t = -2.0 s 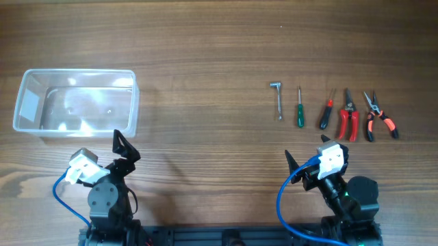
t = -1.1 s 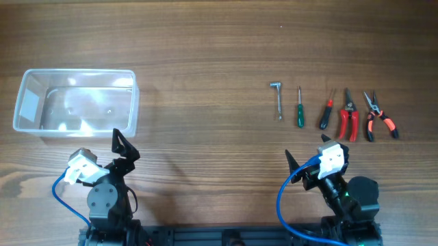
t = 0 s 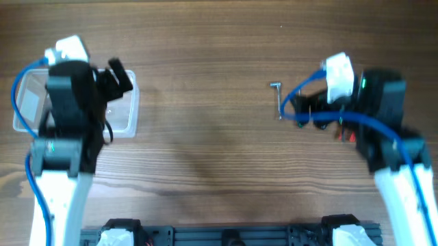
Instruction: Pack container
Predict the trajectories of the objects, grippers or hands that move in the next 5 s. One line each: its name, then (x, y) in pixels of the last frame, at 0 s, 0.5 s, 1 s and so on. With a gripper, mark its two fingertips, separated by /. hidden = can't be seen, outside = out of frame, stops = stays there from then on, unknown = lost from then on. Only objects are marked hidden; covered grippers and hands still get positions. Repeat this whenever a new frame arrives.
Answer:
clear plastic container: (77, 103) (77, 103) (77, 103) (77, 103) (76, 103) (75, 103) (135, 96) (195, 95) (201, 93) (209, 90) (209, 90)
robot's left gripper: (73, 72)/(115, 59) (103, 72)/(141, 65) (116, 96)/(151, 91) (125, 109)/(148, 108) (132, 107)/(141, 107) (137, 109)/(137, 109) (195, 95)/(195, 95) (258, 103)/(258, 103) (256, 99)/(257, 99) (260, 98)/(276, 97) (261, 88)/(277, 88)
robot's right gripper: (291, 92)/(326, 77) (312, 64)/(347, 67) (351, 74)/(379, 92) (346, 79)/(374, 97) (347, 81)/(375, 99) (347, 81)/(375, 99) (347, 81)/(375, 99) (347, 82)/(375, 101) stops

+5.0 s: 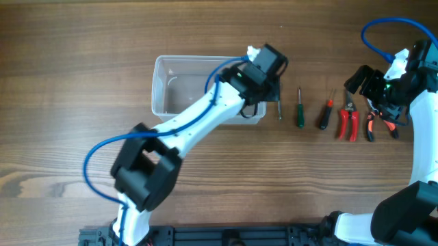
clear plastic container: (209, 90) (209, 90) (208, 90) (205, 90) (196, 91) stops
robot's left gripper: (261, 88)/(277, 88) (173, 36)/(190, 34) (143, 80)/(154, 80) (146, 87)/(159, 87) (140, 102)/(145, 102) (139, 100)/(149, 100) (112, 76)/(150, 73) (46, 86)/(85, 72) (34, 91)/(73, 75) stops
robot's right gripper: (346, 84)/(374, 103) (348, 79)/(376, 98) (348, 79)/(376, 97) (348, 79)/(376, 97) (348, 79)/(376, 97) (348, 79)/(376, 97) (351, 80)/(380, 99) (410, 95)/outside (392, 107)/(418, 122) (371, 120)/(392, 129) (366, 129)/(381, 135)

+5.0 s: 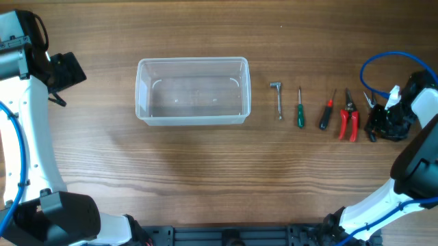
orange and black needle-nose pliers: (379, 118) (379, 118) (379, 118) (380, 119) (381, 116) (384, 100) (302, 33) (193, 65) (166, 77) (172, 87) (178, 89)
robot's right gripper: (366, 129)/(381, 135) (363, 126)/(377, 130) (360, 125)/(374, 129) (363, 126)/(376, 130) (370, 126)/(371, 127) (371, 114)/(374, 114) (291, 49)/(294, 48) (180, 93)/(181, 90) (176, 84)/(176, 81) (181, 94)/(182, 91) (182, 94)/(186, 79)

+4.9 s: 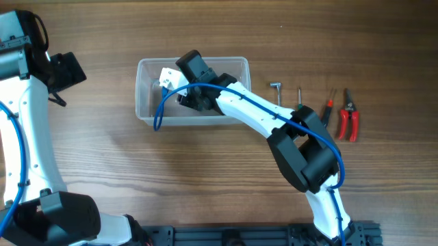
red-handled snips: (349, 116) (349, 116) (349, 116) (349, 116) (349, 116) (349, 116) (349, 116) (348, 115) (351, 63) (240, 68) (187, 87)
robot's right gripper: (182, 95)/(186, 82) (191, 68)/(201, 50) (343, 48)/(376, 49) (331, 110)/(347, 117) (333, 114)/(345, 119) (339, 111)/(353, 114) (335, 121)/(344, 123) (338, 121)/(340, 122) (345, 79)/(347, 80) (227, 76)/(229, 74) (204, 87)/(204, 84)

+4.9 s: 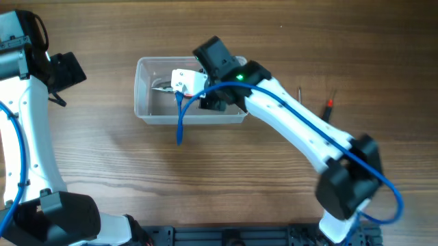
red-handled snips: (185, 88) (202, 81) (212, 81) (214, 85) stops
black and red screwdriver: (327, 112) (327, 112) (327, 112) (327, 112) (327, 112) (327, 112) (327, 112) (327, 112) (328, 112) (330, 99) (311, 52)
robot's right gripper: (201, 90)/(201, 87) (222, 80)/(222, 78) (220, 81)/(221, 77) (218, 63)/(225, 49) (325, 55)/(342, 54) (307, 104)/(321, 110) (325, 111)/(335, 118) (322, 116)/(335, 123) (324, 118)/(332, 122) (325, 121)/(328, 122) (304, 54)/(308, 54)

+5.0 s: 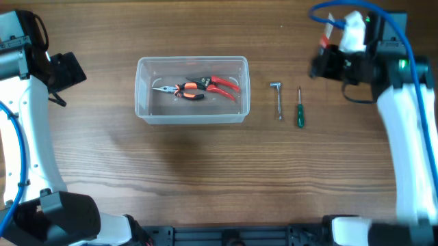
black and red screwdriver: (321, 49) (176, 92) (179, 98) (173, 98) (177, 105) stops
green screwdriver: (300, 109) (300, 109) (300, 109) (300, 109) (300, 109) (300, 109) (300, 109) (300, 109) (300, 109) (304, 109) (305, 89)
robot's right gripper: (312, 60)/(316, 61) (178, 99)/(180, 94) (187, 98)/(188, 94) (180, 102)/(181, 98) (183, 96)/(187, 80) (296, 37)/(329, 27) (318, 103)/(342, 109) (302, 108)/(320, 111) (296, 115)/(311, 116) (303, 115)/(307, 115) (306, 114)/(309, 114)

